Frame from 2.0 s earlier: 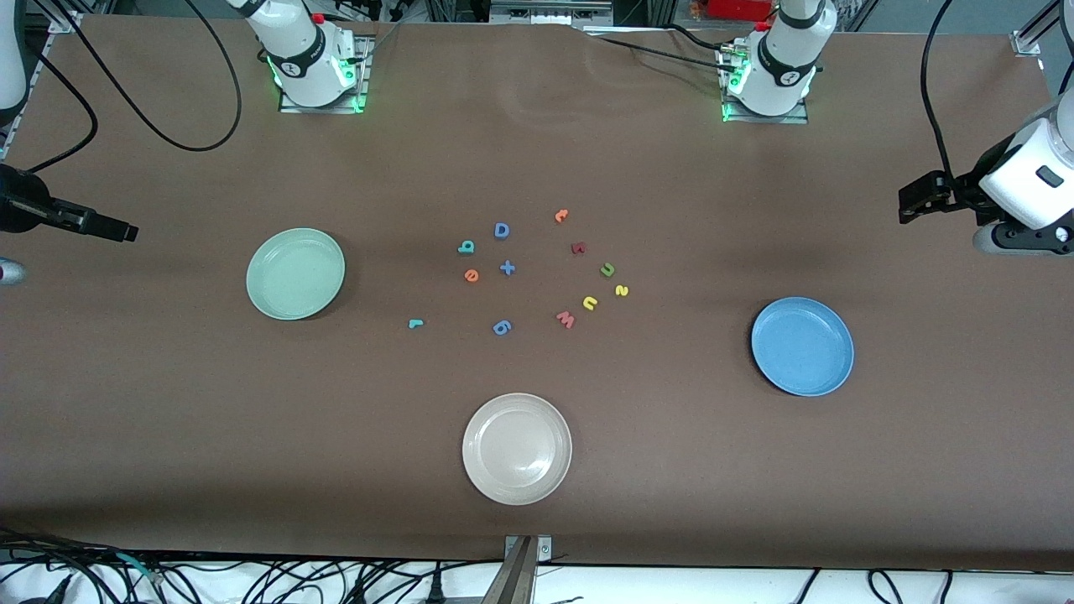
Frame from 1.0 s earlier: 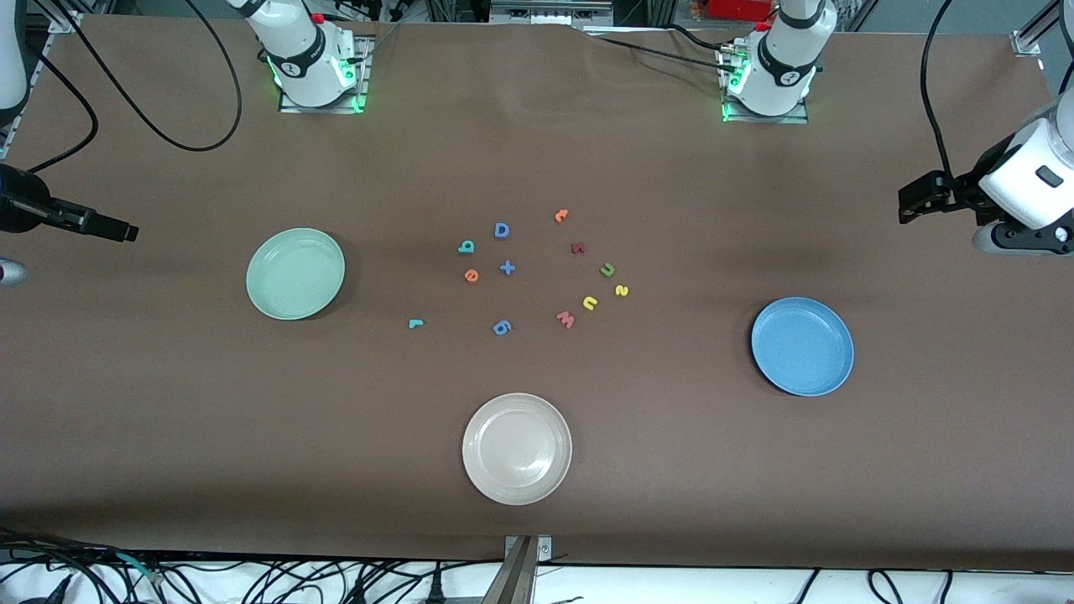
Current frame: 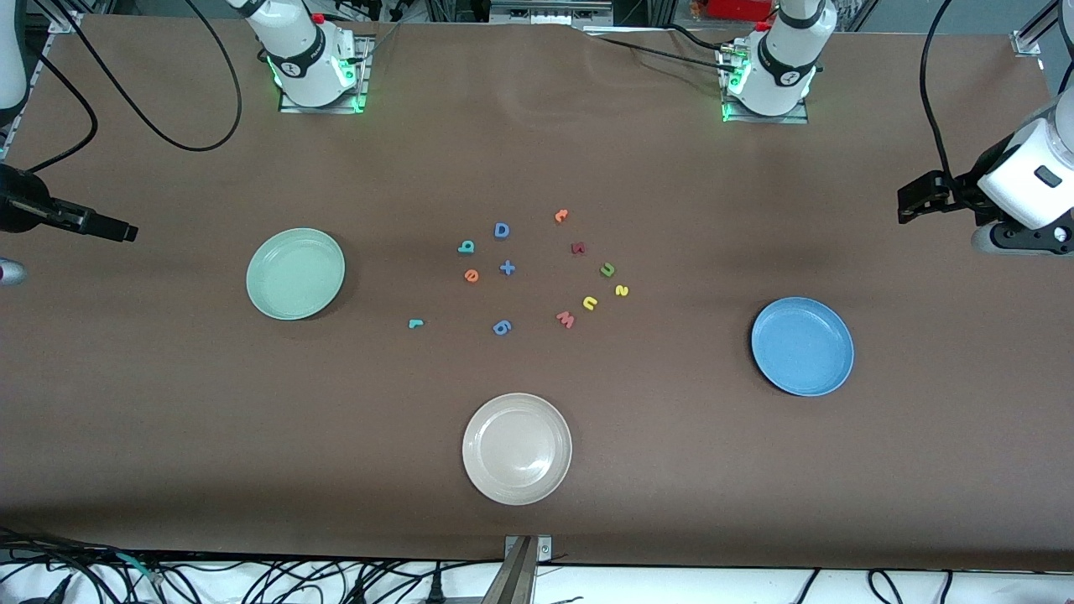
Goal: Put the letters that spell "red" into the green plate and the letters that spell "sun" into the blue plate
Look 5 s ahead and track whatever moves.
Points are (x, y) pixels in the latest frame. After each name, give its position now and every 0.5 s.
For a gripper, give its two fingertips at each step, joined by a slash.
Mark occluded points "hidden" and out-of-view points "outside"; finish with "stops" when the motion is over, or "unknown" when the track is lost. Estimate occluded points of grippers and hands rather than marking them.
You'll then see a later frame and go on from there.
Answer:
robot's left gripper: (902, 216)/(974, 218) (900, 218)/(971, 220) (898, 220)/(968, 222) (883, 224)/(953, 228) (826, 263)/(887, 270) (715, 284)/(769, 290) (626, 313)/(673, 308) (606, 314)/(649, 306) (595, 294)/(637, 289) (601, 292)/(643, 289) (605, 291)/(638, 290)
robot's right gripper: (79, 218)/(134, 235) (143, 218)/(195, 244) (302, 237)/(341, 274) (408, 244)/(436, 280) (429, 224)/(451, 261) (457, 232)/(472, 269) (461, 226)/(474, 263) (466, 219)/(478, 254) (468, 224)/(476, 250) (466, 228)/(473, 250) (459, 233)/(465, 256)

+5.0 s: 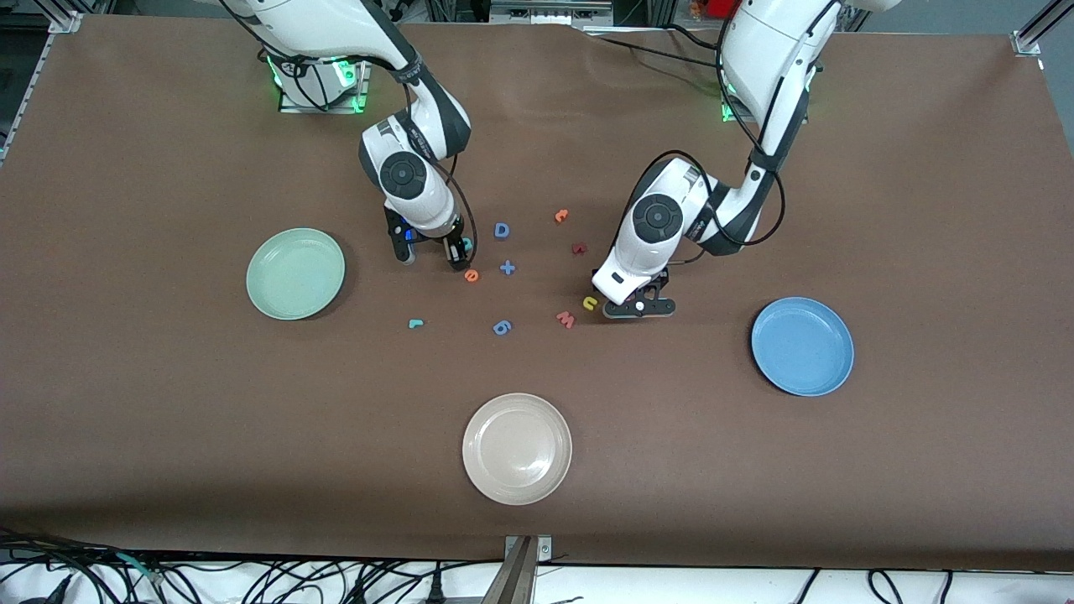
robot's left gripper: (605, 291)/(638, 290) (611, 288)/(623, 288) (623, 289)/(635, 289) (720, 322)/(734, 321) (795, 337)/(808, 336) (785, 342)/(816, 340) (693, 333)/(739, 327) (610, 314)/(655, 307) (574, 311)/(616, 306) (577, 309)/(618, 307) (577, 303)/(614, 304)
robot's right gripper: (459, 233)/(465, 256) (466, 232)/(471, 256) (471, 236)/(475, 253) (473, 245)/(473, 245) (462, 242)/(462, 242) (459, 236)/(462, 246) (450, 226)/(459, 260) (453, 235)/(462, 264) (457, 243)/(461, 256) (391, 238)/(397, 252) (280, 231)/(291, 244)

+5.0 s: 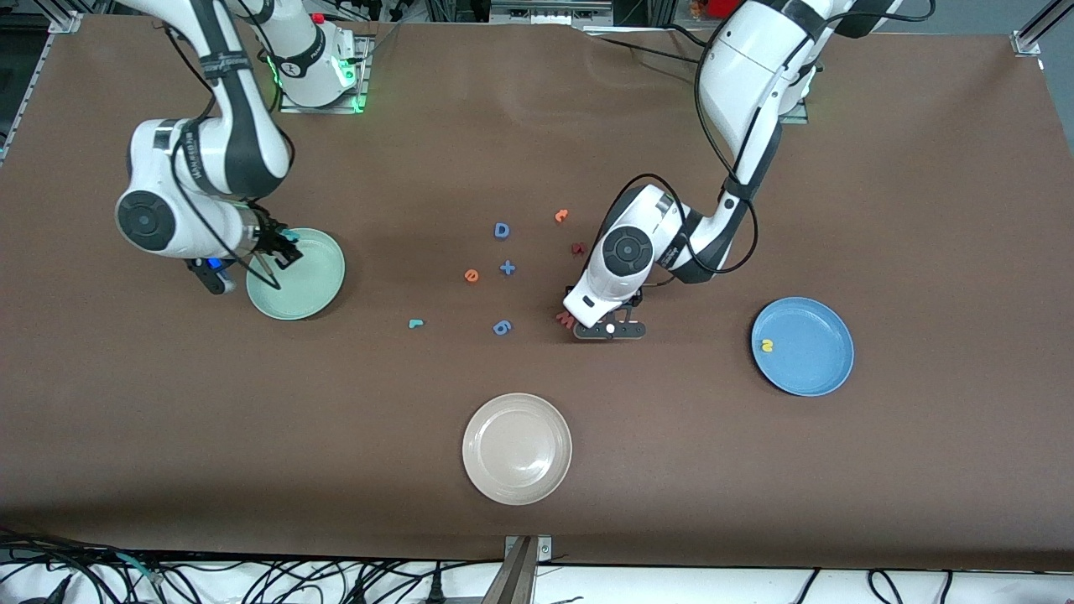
robot's left gripper: (578, 304)/(614, 304) (585, 303)/(599, 303) (595, 311)/(609, 311) (690, 340)/(705, 339) (785, 363)/(799, 358) (790, 366)/(824, 353) (697, 347)/(738, 329) (612, 307)/(651, 287) (590, 289)/(625, 270) (586, 277)/(620, 257) (582, 276)/(616, 256)
robot's right gripper: (283, 231)/(294, 244) (272, 242)/(283, 253) (272, 243)/(285, 257) (275, 243)/(303, 272) (343, 263)/(365, 297) (393, 290)/(407, 325) (407, 300)/(419, 335) (411, 305)/(422, 336) (415, 315)/(421, 331) (416, 319)/(419, 326) (393, 310)/(395, 317)

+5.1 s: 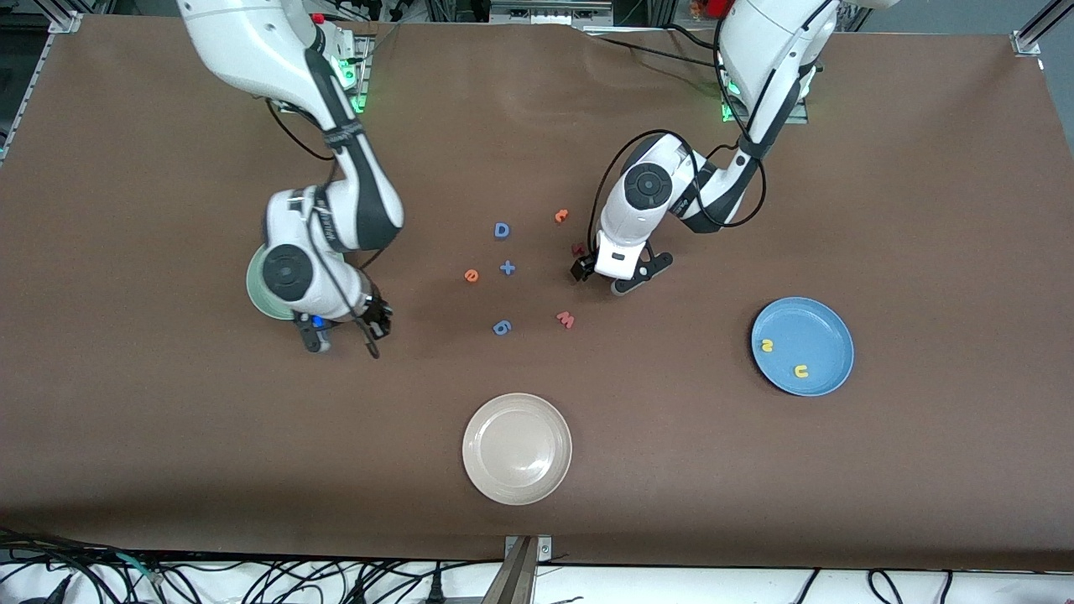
robot's left gripper: (582, 275)/(615, 256) (586, 273)/(610, 259) (593, 272)/(606, 264) (601, 277)/(611, 271) (667, 308)/(679, 302) (784, 335)/(797, 331) (796, 352)/(823, 346) (840, 333)/(891, 327) (925, 280)/(986, 278) (947, 210)/(1016, 211) (942, 216)/(1012, 218)
robot's right gripper: (384, 307)/(387, 314) (287, 280)/(291, 287) (291, 270)/(296, 275) (310, 265)/(314, 271) (303, 257)/(323, 286) (383, 259)/(400, 298) (441, 265)/(457, 302) (463, 261)/(481, 295) (469, 265)/(483, 293) (474, 275)/(480, 286) (450, 280)/(455, 292)

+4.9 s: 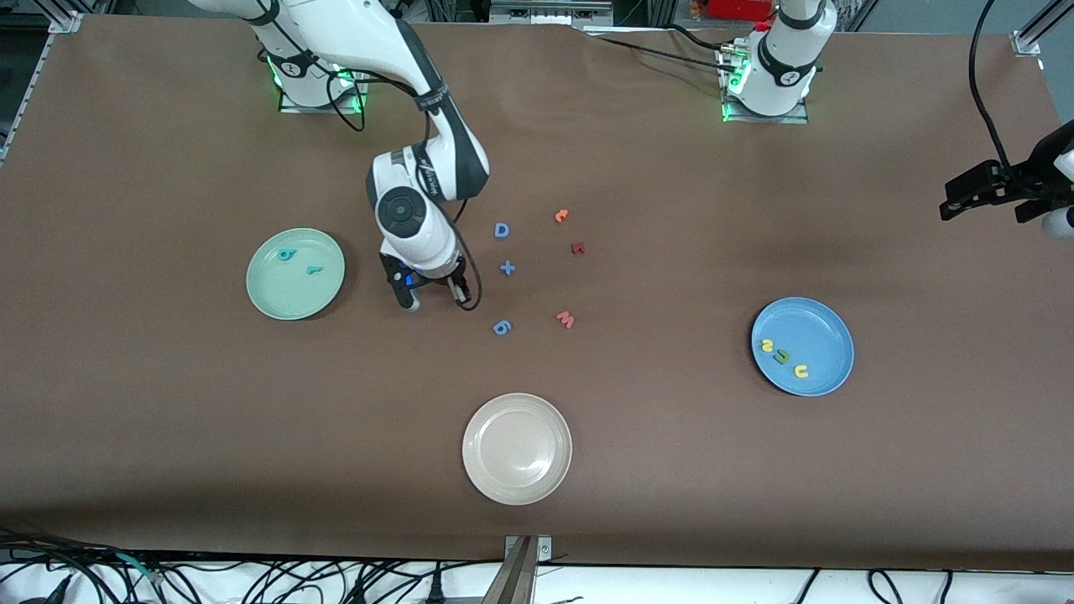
robot's left gripper: (943, 214)/(1013, 216) (940, 222)/(1007, 224) (933, 228)/(1000, 230) (931, 229)/(997, 231) stops
robot's right gripper: (459, 280)/(464, 292) (387, 269)/(394, 281) (308, 261)/(317, 272) (260, 269)/(270, 278) (282, 272)/(291, 281) (275, 270)/(295, 289) (216, 256)/(250, 289) (184, 245)/(223, 279) (162, 249)/(203, 283) (133, 261)/(172, 294) (105, 253)/(154, 277)

